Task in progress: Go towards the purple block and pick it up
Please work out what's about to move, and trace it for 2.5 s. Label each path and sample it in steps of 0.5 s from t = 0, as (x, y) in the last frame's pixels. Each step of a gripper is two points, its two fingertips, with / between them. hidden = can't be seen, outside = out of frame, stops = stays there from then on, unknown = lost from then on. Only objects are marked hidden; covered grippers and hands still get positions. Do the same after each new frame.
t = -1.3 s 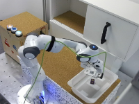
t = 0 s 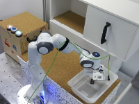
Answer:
gripper: (99, 78)/(90, 78) (99, 81)/(90, 80) (97, 80)/(91, 79) (97, 81)/(94, 80) (98, 74)/(94, 73) (92, 68)/(89, 66)

